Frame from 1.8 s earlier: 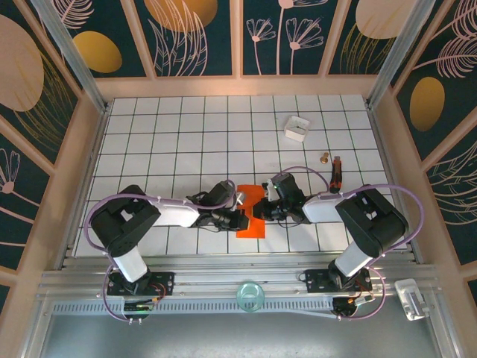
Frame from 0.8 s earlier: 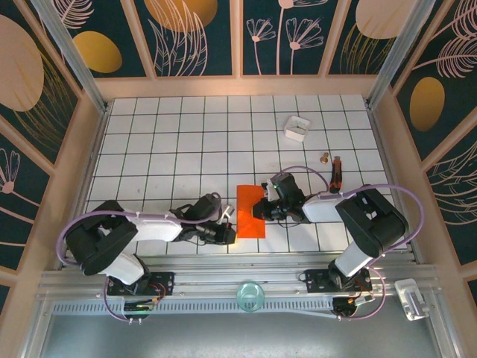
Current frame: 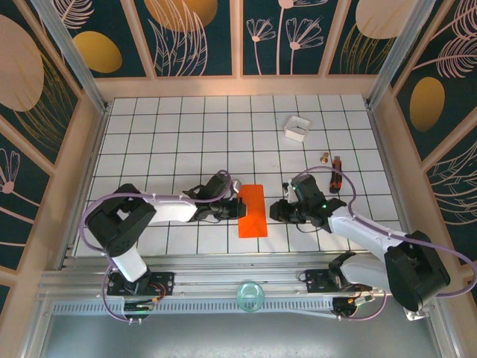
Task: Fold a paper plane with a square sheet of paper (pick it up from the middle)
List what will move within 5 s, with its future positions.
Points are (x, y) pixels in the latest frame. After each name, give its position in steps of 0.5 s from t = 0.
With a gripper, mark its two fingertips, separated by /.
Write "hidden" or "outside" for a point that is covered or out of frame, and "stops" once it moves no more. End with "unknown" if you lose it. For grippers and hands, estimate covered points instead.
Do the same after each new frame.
orange folded paper: (252, 211) (253, 207) (253, 207) (253, 207) (252, 205) (252, 205) (253, 204) (265, 186) (266, 185) (254, 203) (250, 209)
robot's left gripper: (245, 213)/(245, 212) (246, 211)/(246, 211) (247, 211)/(247, 211) (247, 212)/(247, 212) (247, 211)/(247, 211) (247, 212)/(247, 211) (247, 211)/(247, 211) (231, 173)/(238, 170) (202, 181)/(210, 175) (217, 188)/(220, 186) (243, 185)/(244, 184)
robot's right gripper: (270, 213)/(275, 214) (267, 222)/(273, 224) (266, 229)/(274, 231) (264, 227)/(270, 229) (255, 217)/(261, 219) (260, 220)/(266, 222) (266, 220)/(266, 220) (275, 194)/(275, 194) (261, 212)/(261, 212) (247, 226)/(247, 226) (245, 228)/(246, 228)

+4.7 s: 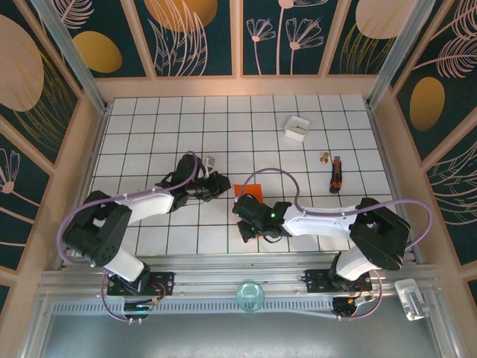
robot's left gripper: (230, 186)/(232, 185) (246, 189)/(247, 188) (244, 195)/(245, 195) stops
robot's right gripper: (246, 227)/(246, 227) (245, 228)/(245, 227) (244, 228)/(247, 227) (244, 226)/(248, 224) (247, 219)/(248, 219) (252, 215)/(253, 215) (256, 214)/(256, 214) stops

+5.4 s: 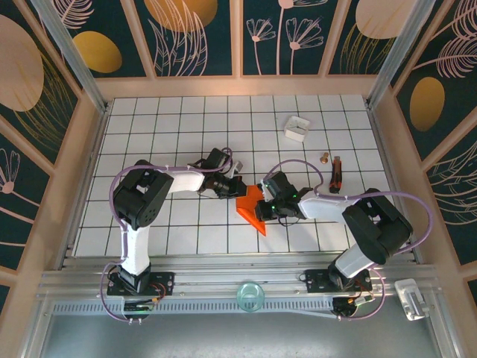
robot's left gripper: (246, 195)/(246, 195) (246, 195)/(246, 195) (245, 195)/(247, 195) (245, 190)/(250, 188) (245, 195)/(246, 195) (251, 211)/(251, 210) (251, 210)/(252, 209) (251, 210)/(252, 209) (246, 198)/(247, 198) (250, 198)/(250, 198) (251, 198)/(251, 198)

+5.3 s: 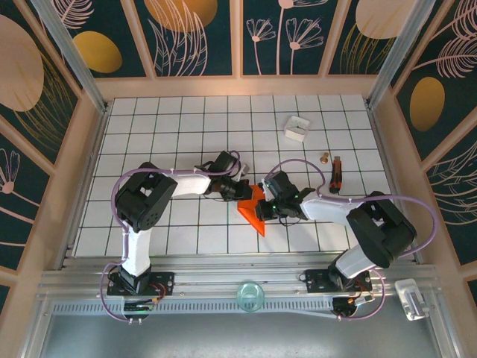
robot's left gripper: (251, 198)/(251, 198) (251, 198)/(251, 198) (251, 198)/(251, 198) (251, 198)/(251, 198) (251, 198)/(252, 198) (251, 193)/(254, 193) (247, 196)/(247, 196) (250, 204)/(251, 204) (249, 209)/(249, 209) (248, 211)/(248, 211) (247, 212)/(247, 212)

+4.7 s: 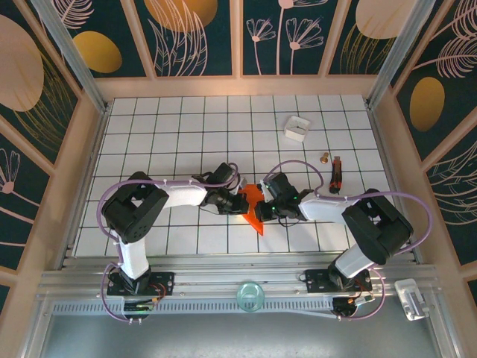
robot's left gripper: (246, 212)/(247, 212) (247, 211)/(247, 211) (247, 218)/(247, 218) (250, 220)/(250, 220) (250, 223)/(250, 223) (247, 212)/(247, 211) stops
robot's right gripper: (257, 214)/(257, 214) (257, 214)/(257, 214) (257, 214)/(257, 214) (257, 214)/(257, 214) (257, 214)/(257, 214) (257, 214)/(257, 214) (257, 214)/(257, 214) (257, 214)/(257, 214) (259, 214)/(262, 213) (257, 208)/(260, 208) (246, 222)/(246, 222)

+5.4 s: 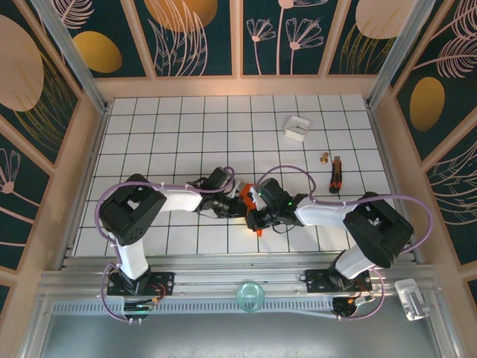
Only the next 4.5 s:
robot's right gripper: (248, 224)/(248, 224) (251, 226)/(251, 226) (254, 229)/(254, 229) (259, 231)/(259, 231) (257, 230)/(257, 230) (254, 233)/(254, 233) (257, 231)/(257, 231) (259, 234)/(259, 234) (259, 229)/(259, 229) (252, 227)/(252, 227)

